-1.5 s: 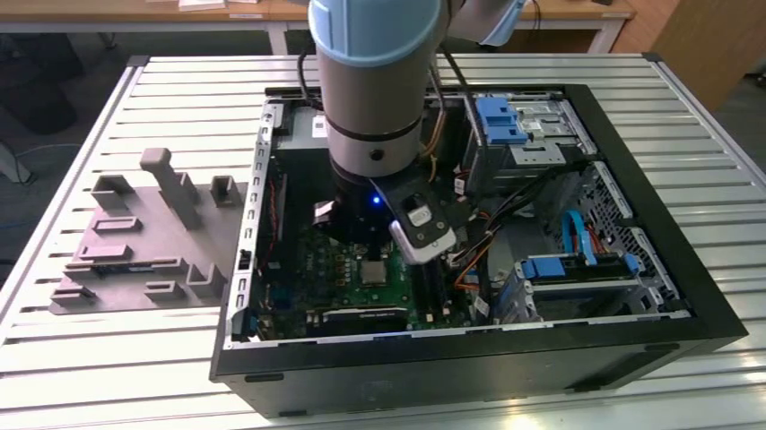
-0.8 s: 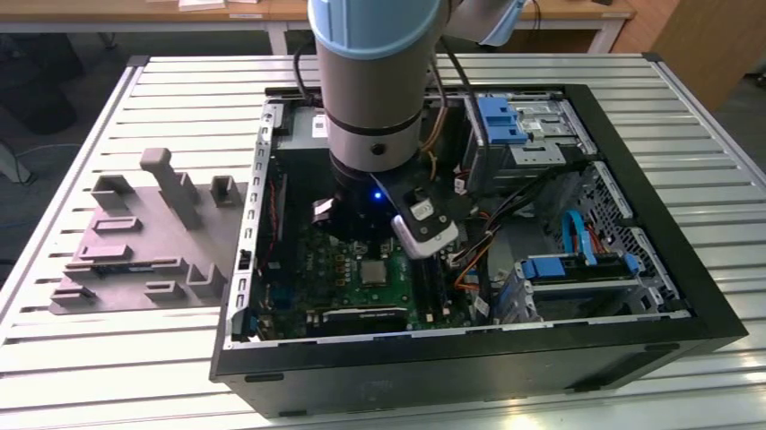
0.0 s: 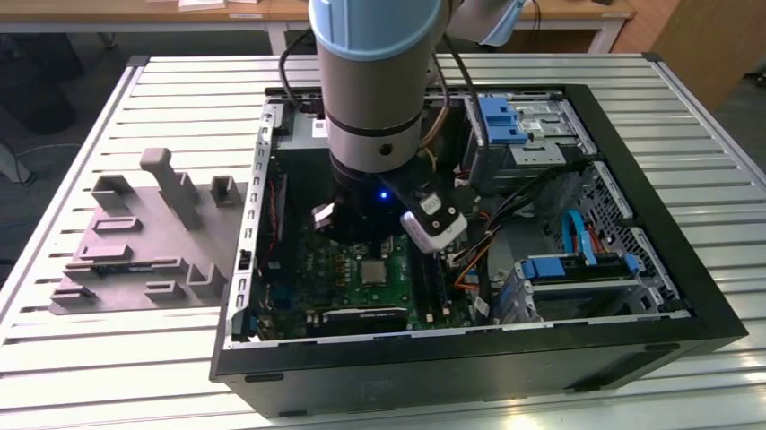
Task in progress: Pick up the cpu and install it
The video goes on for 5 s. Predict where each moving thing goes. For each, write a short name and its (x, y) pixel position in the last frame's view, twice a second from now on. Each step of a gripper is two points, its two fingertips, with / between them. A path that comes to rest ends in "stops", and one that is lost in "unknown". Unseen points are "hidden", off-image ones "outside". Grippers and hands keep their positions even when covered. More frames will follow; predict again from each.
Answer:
gripper: (377, 255)/(377, 255) (377, 255)/(376, 255) (376, 255)/(376, 255) (380, 254)/(379, 254) (386, 248)/(385, 249) (393, 243)/(392, 243) stops

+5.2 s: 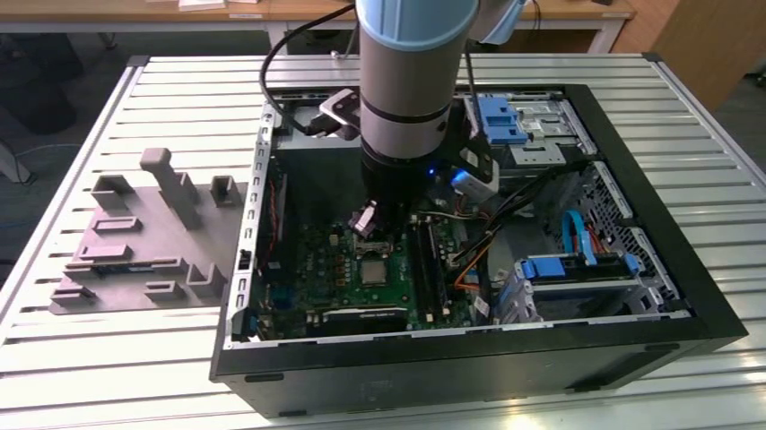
gripper: (394, 241)/(394, 242) (394, 232)/(394, 233) (398, 224)/(397, 224) (402, 222)/(402, 222) (403, 218)/(403, 218) (403, 216)/(403, 216) stops

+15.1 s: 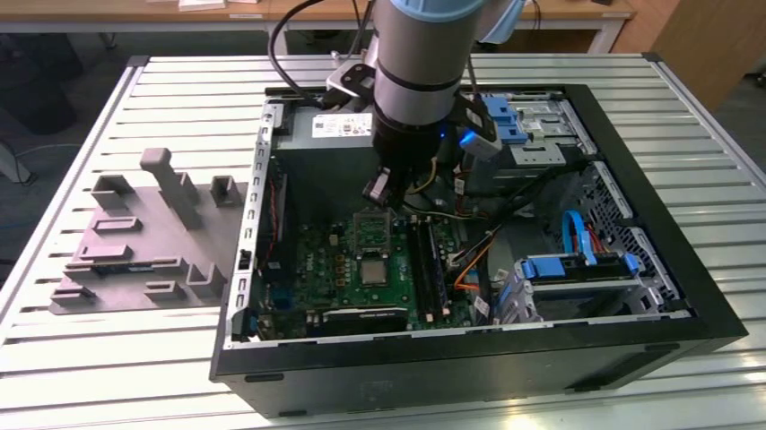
gripper: (396, 206)/(396, 207) (396, 206)/(396, 206) (396, 208)/(396, 208) (396, 213)/(396, 213) (395, 214)/(395, 215) (395, 217)/(395, 217) (395, 219)/(395, 220) (395, 222)/(395, 222) (395, 227)/(395, 227) stops

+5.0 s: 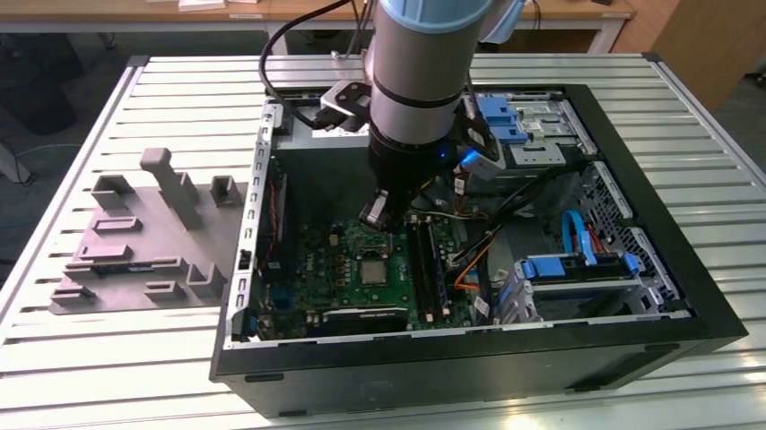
metal CPU socket load plate: (372, 245) (373, 262) (373, 272) stops

